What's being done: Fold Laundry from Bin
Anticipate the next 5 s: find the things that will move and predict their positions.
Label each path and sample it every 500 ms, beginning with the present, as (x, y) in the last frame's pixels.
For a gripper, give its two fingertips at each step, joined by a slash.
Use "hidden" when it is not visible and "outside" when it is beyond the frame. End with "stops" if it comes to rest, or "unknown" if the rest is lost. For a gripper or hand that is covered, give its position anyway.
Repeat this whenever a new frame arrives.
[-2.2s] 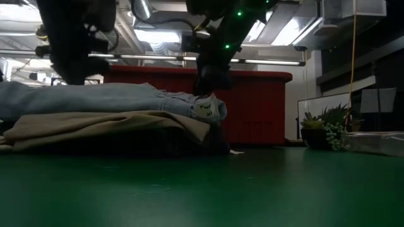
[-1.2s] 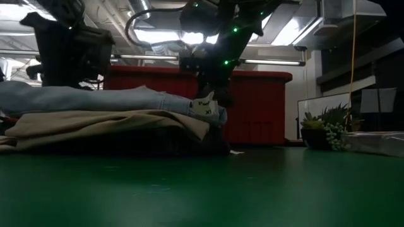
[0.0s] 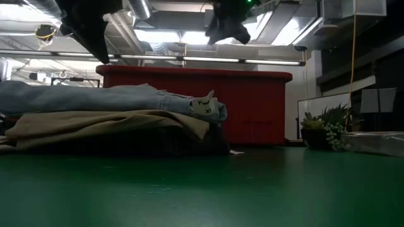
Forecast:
left gripper: (105, 64)/(109, 62) (136, 53)/(145, 52) (155, 46)/(165, 45) (150, 67)/(159, 65) (150, 83)/(162, 82) (154, 97)/(166, 95) (152, 110)/(164, 108) (152, 116)/(158, 116) (155, 113)/(159, 113) (162, 88)/(166, 88) (176, 45)/(179, 45)
right gripper: (208, 44)/(211, 45) (206, 39)/(209, 40) (194, 32)/(197, 37) (184, 11)/(187, 20) (182, 13)/(186, 20) (178, 25)/(183, 34) (177, 30)/(182, 39) stops

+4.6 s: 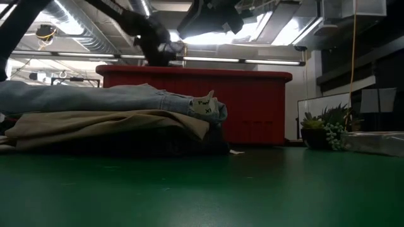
dark green garment: hidden (189, 82) (203, 60) (191, 48) (191, 44) stops
left gripper: (164, 82)/(168, 81) (179, 36)/(182, 36) (194, 1)/(198, 1) outside outside outside outside outside outside outside outside
right gripper: (177, 30)/(182, 39) (177, 30)/(182, 39) (177, 27)/(183, 35) (178, 18)/(186, 28) outside outside outside outside outside outside outside

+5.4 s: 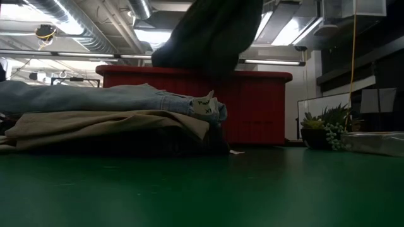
dark green garment: (213, 41) (247, 39) (260, 38) (260, 39) (258, 39) (253, 38) (248, 38) (250, 48) (257, 66) (236, 69) (230, 77)
left gripper: outside (177, 10)/(180, 9) (177, 22)/(182, 20) (177, 43)/(184, 39) (177, 55)/(186, 50) outside outside outside outside outside outside

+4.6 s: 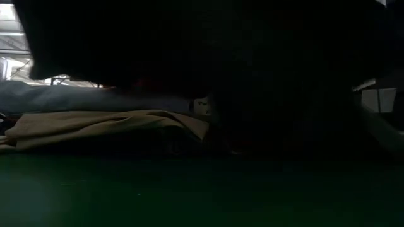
dark green garment: (230, 69) (230, 79) (224, 87) (217, 95) (211, 102) (208, 106) (205, 110) (202, 113) stops

